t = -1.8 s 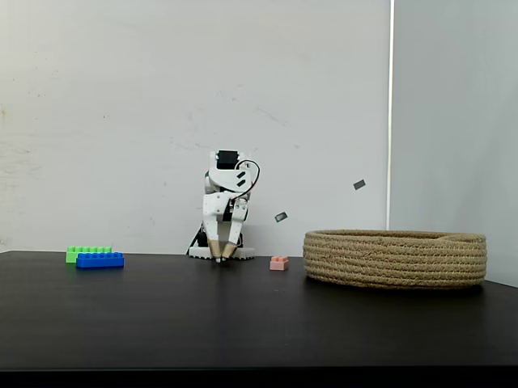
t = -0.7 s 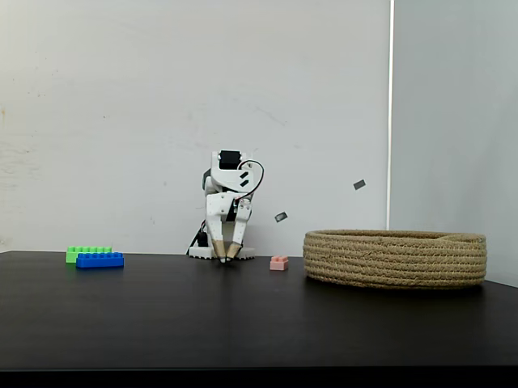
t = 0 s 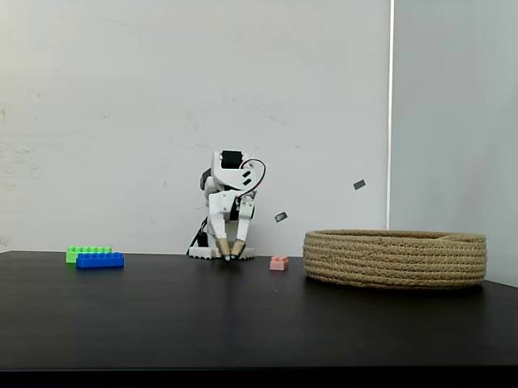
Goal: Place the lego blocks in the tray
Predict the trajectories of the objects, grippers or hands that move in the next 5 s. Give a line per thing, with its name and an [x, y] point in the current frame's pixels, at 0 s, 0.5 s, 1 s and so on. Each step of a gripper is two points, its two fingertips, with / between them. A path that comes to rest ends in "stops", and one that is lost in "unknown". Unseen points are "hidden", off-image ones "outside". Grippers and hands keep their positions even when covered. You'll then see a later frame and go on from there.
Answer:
small pink lego block: [279, 263] [279, 263] [279, 263] [279, 263] [278, 263] [271, 260] [277, 232] [319, 171] hidden hidden hidden
gripper: [234, 275]/[234, 275] [250, 244]/[235, 226] [260, 255]/[240, 245] [267, 267]/[249, 264] [270, 274]/[252, 273] [273, 281]/[266, 281] [276, 245]/[270, 243] [337, 182]/[335, 174] [355, 206]/[344, 172] [214, 200]/[166, 171] [105, 229]/[46, 208]

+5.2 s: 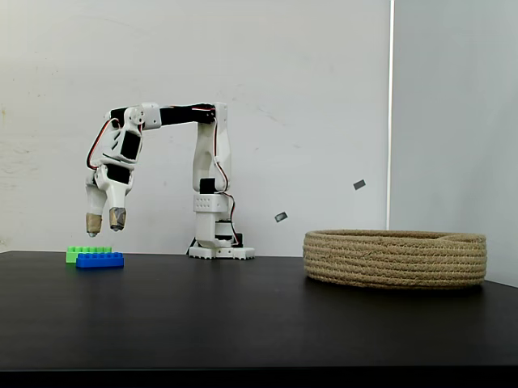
blue lego block: [100, 260] [100, 260] [100, 260] [98, 248] [161, 214] [278, 200] [353, 231] hidden hidden hidden hidden
green lego block: [88, 255] [88, 255] [89, 255] [89, 255] [89, 255] [89, 255] [89, 255] [89, 255] [89, 255] [89, 255] [100, 245]
gripper: [95, 247]/[37, 230] [98, 265]/[44, 251] [95, 283]/[45, 274] [94, 287]/[82, 284] [139, 211]/[128, 204] [319, 192]/[315, 183] [365, 198]/[359, 162] [218, 197]/[172, 163] [87, 238]/[28, 224] [81, 252]/[23, 242] [86, 276]/[33, 269]

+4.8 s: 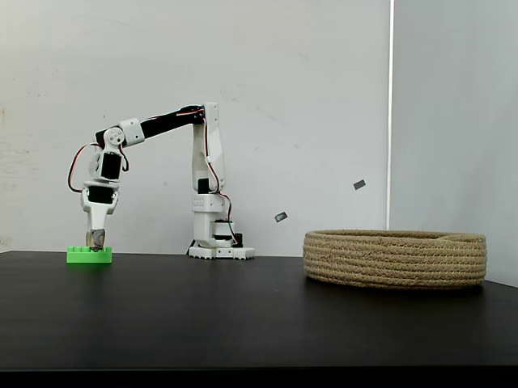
green lego block: [89, 255] [116, 230] [142, 206] [158, 192] hidden hidden hidden hidden hidden hidden hidden
gripper: [85, 270]/[30, 263] [83, 282]/[71, 281] [87, 248]/[74, 244] [257, 200]/[250, 193] [375, 200]/[374, 192] [353, 203]/[342, 170] [239, 229]/[239, 229] [221, 266]/[221, 266] [220, 277]/[220, 277] stops

